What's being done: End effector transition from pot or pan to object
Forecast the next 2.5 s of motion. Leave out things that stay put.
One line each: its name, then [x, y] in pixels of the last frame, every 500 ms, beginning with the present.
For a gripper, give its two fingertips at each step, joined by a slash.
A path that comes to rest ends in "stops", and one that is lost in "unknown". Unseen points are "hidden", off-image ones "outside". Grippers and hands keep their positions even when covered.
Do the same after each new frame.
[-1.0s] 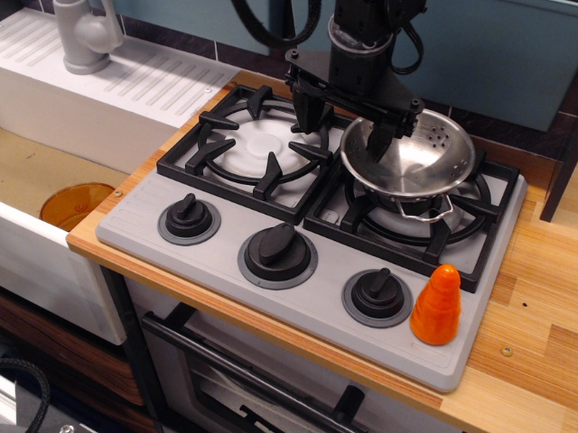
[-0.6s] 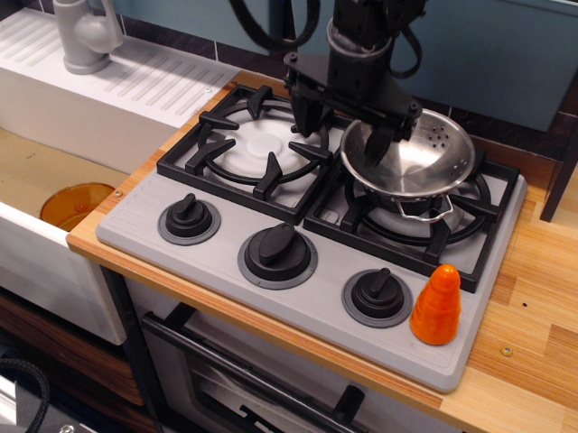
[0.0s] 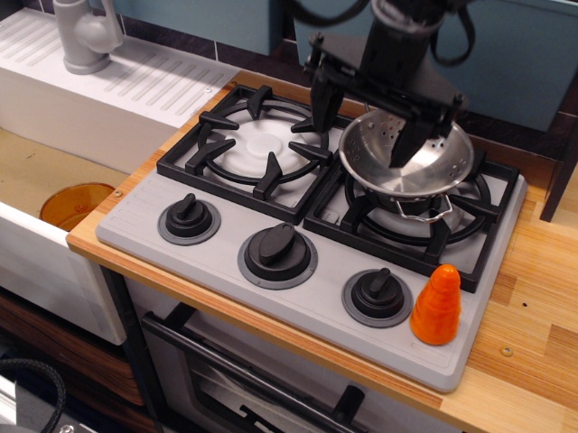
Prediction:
black robot gripper: [322, 132]/[396, 167] [297, 120]/[376, 159] [329, 155]/[415, 212] [341, 189]/[425, 244] [354, 223]/[435, 276] [364, 250]/[443, 302]

